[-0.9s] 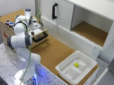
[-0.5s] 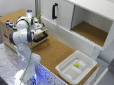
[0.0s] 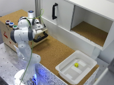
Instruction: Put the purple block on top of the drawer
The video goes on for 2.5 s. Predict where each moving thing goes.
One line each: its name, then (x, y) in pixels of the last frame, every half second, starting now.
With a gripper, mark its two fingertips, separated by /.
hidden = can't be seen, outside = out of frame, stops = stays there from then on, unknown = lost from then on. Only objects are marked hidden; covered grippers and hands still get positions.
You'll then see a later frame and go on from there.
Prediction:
purple block: (33, 33) (33, 31) (34, 28) hidden hidden hidden
gripper: (37, 30)/(31, 32) (36, 31)/(33, 32) (35, 26)/(33, 27) (30, 19)/(27, 20) (25, 19)/(23, 20) (24, 18)/(20, 19)

